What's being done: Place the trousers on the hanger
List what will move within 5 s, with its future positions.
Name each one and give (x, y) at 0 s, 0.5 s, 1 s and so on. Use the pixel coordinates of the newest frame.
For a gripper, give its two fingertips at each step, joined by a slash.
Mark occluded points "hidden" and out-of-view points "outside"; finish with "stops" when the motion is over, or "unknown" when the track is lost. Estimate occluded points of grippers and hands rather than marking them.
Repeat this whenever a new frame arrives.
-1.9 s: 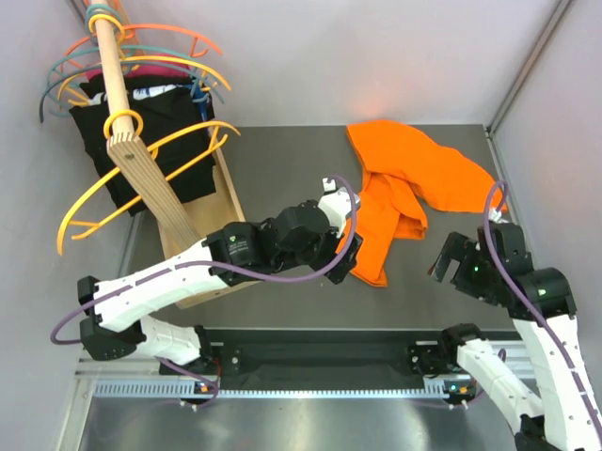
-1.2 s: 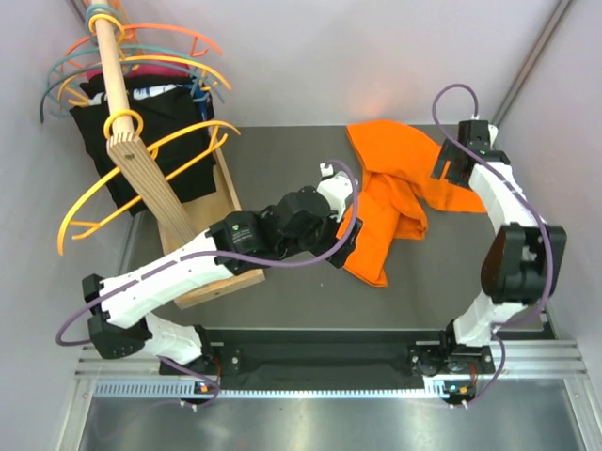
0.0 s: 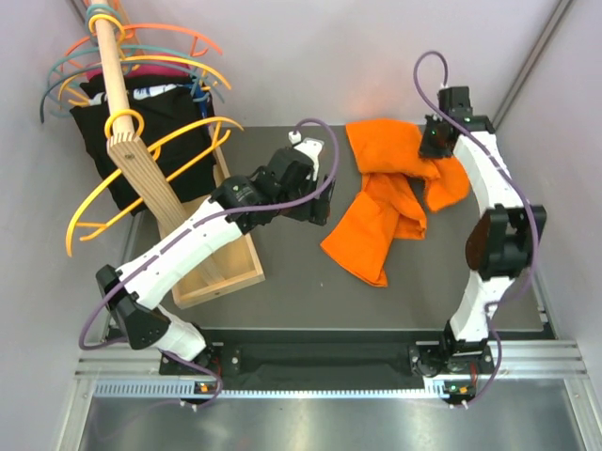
orange trousers: (394, 192) (407, 215) (417, 228) (420, 230) (420, 230) (420, 230) (414, 227) (393, 214) (375, 221) stops
robot's left gripper: (298, 205)/(328, 214) (288, 201)/(317, 206) (302, 209)/(330, 213) (309, 223)/(335, 226) (309, 245)/(333, 245) (322, 245)/(334, 245) (309, 225)/(309, 225) (221, 141)/(221, 141) (239, 160)/(239, 160) (240, 168)/(240, 168) (222, 163)/(222, 163)
robot's right gripper: (422, 156)/(422, 156) (447, 176)/(447, 176) (489, 241)/(515, 257) (424, 245)/(454, 258) (416, 242)/(444, 255) (413, 240)/(441, 253) (409, 236)/(437, 246) (392, 232)/(420, 242) (433, 266)/(449, 280) (439, 259)/(455, 276) (444, 251)/(444, 251)

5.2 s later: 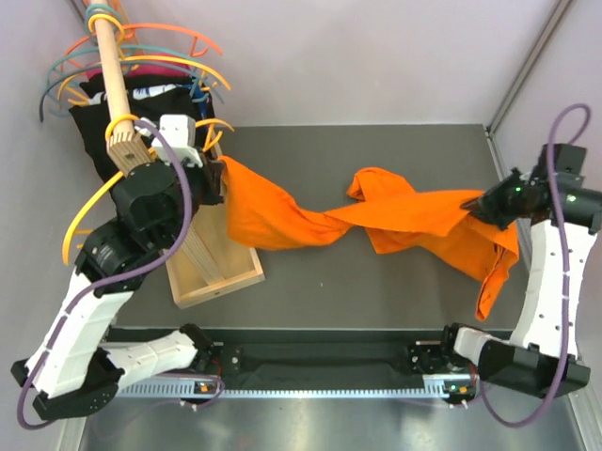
orange trousers: (379, 222) (412, 228) (416, 239) (413, 242) (413, 246) (413, 251) (413, 255) (413, 256) (413, 252) (415, 250) (419, 261)
robot's left gripper: (222, 163)/(222, 163) (254, 184)/(254, 184) (249, 269)/(251, 269) (258, 283)/(258, 283) (243, 280)/(262, 287) (247, 265)/(270, 273) (250, 279)/(268, 283) (233, 270)/(253, 273) (234, 267)/(252, 269) (242, 259)/(261, 261) (241, 270)/(258, 270)
robot's right gripper: (465, 208)/(465, 209) (481, 203)/(490, 217) (392, 196)/(417, 209) (304, 231)/(331, 248) (309, 246)/(309, 246) (371, 310)/(401, 328) (331, 256)/(360, 262) (298, 267)/(317, 263) (304, 273)/(304, 272) (328, 298)/(330, 297) (326, 355)/(343, 344)

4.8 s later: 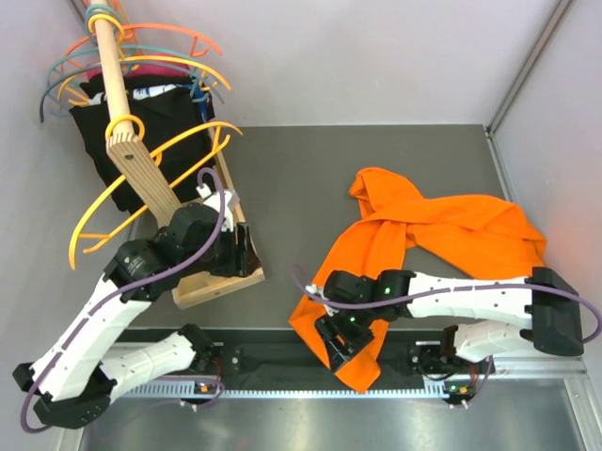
orange trousers: (419, 261) (419, 261) (419, 261) (419, 261) (419, 261) (415, 248) (409, 247) stops
robot's left gripper: (242, 262)/(260, 264) (252, 288)/(266, 288) (324, 296)/(338, 303) (336, 300)/(351, 307) (335, 308)/(341, 310) (335, 267)/(335, 267) (314, 265)/(314, 265) (323, 284)/(323, 284) (323, 289)/(323, 289) (314, 298)/(319, 300) (313, 295)/(319, 298)
robot's right gripper: (332, 369)/(345, 358) (340, 297)/(357, 297) (411, 234)/(435, 246) (428, 243)/(452, 255) (427, 248)/(450, 259) (423, 237)/(449, 248) (417, 227)/(443, 239) (423, 227)/(449, 241) (439, 207)/(457, 228) (423, 213)/(443, 232) (424, 218)/(444, 236)

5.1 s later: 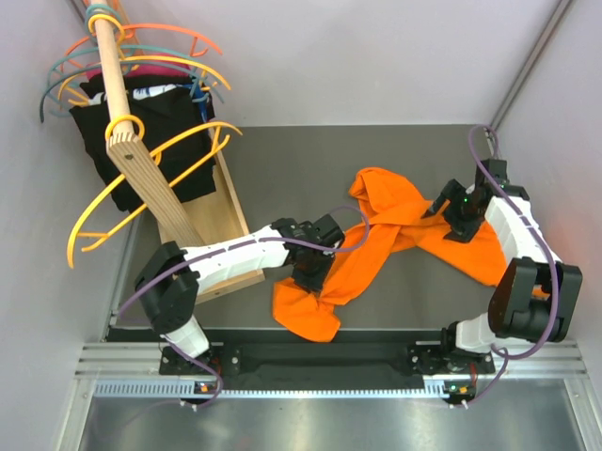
orange trousers: (410, 249) (410, 249) (421, 234) (425, 227) (425, 222) (424, 219) (424, 219) (424, 219) (420, 224) (416, 229) (406, 236)
robot's left gripper: (313, 295)/(317, 296) (312, 295)/(312, 295) (344, 185)/(344, 185) (316, 149)/(316, 149) (320, 120)/(320, 120) (295, 106)/(324, 106) (291, 131)/(316, 126) (271, 138)/(295, 132) (265, 128)/(290, 124) (268, 133)/(292, 129) (260, 136)/(283, 132)
robot's right gripper: (424, 218)/(444, 236) (422, 220)/(443, 238) (424, 211)/(445, 229) (424, 180)/(443, 198) (424, 186)/(443, 202) (395, 231)/(412, 239) (374, 240)/(388, 242) (373, 244)/(373, 244) (339, 264)/(353, 264) (335, 278)/(358, 274) (316, 287)/(317, 287)

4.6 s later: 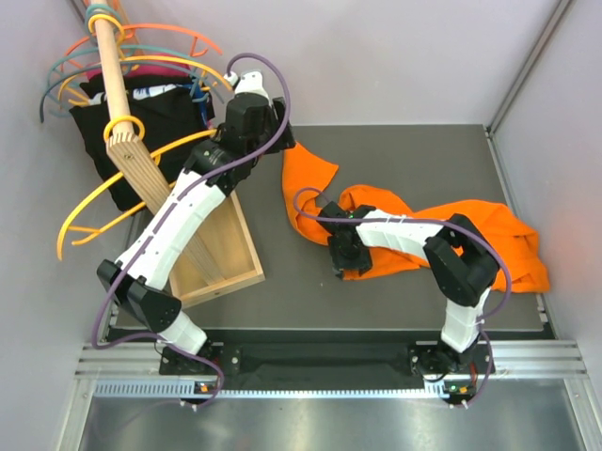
orange trousers: (416, 229) (402, 239) (389, 249) (387, 250) (388, 250) (399, 245) (419, 235) (426, 230) stops
robot's left gripper: (268, 135)/(291, 131) (253, 133)/(277, 128) (284, 145)/(310, 142) (304, 176)/(329, 177) (305, 178)/(329, 179) (287, 181)/(311, 181) (287, 185)/(314, 185) (299, 179)/(325, 177) (316, 196)/(339, 198) (312, 207)/(332, 210) (325, 208)/(325, 208)
robot's right gripper: (342, 277)/(358, 274) (282, 295)/(289, 294) (392, 201)/(416, 218) (473, 213)/(494, 239) (459, 230)/(472, 253) (484, 188)/(484, 188) (512, 154)/(512, 154) (518, 152)/(518, 152) (511, 151)/(511, 151) stops

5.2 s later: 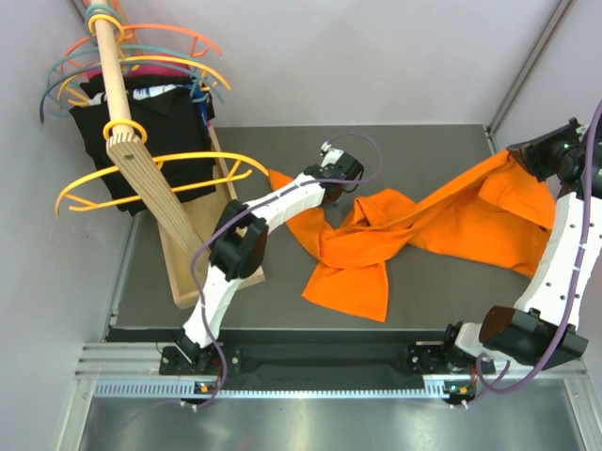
orange trousers: (424, 231) (426, 236) (421, 238) (414, 237) (414, 237) (414, 237) (424, 219) (433, 229) (436, 239) (428, 252) (424, 242)
yellow plastic hanger: (152, 175) (133, 176) (160, 168) (135, 184) (138, 177) stops
robot's left gripper: (317, 202)/(317, 202) (252, 231)/(252, 231) (251, 241)/(274, 244) (298, 212)/(322, 213) (278, 216)/(302, 210) (294, 230)/(299, 228) (300, 195)/(300, 195) (288, 128)/(288, 128) (274, 101)/(274, 101) (324, 159)/(324, 159) (314, 127)/(314, 127)
robot's right gripper: (510, 148)/(510, 148) (507, 149)/(507, 149) (503, 150)/(503, 150) (503, 150)/(503, 150) (501, 148)/(501, 148) (500, 148)/(500, 148) (522, 125)/(522, 125) (530, 136)/(530, 136) (537, 165)/(537, 165) (503, 192)/(503, 192) (512, 194)/(512, 194)

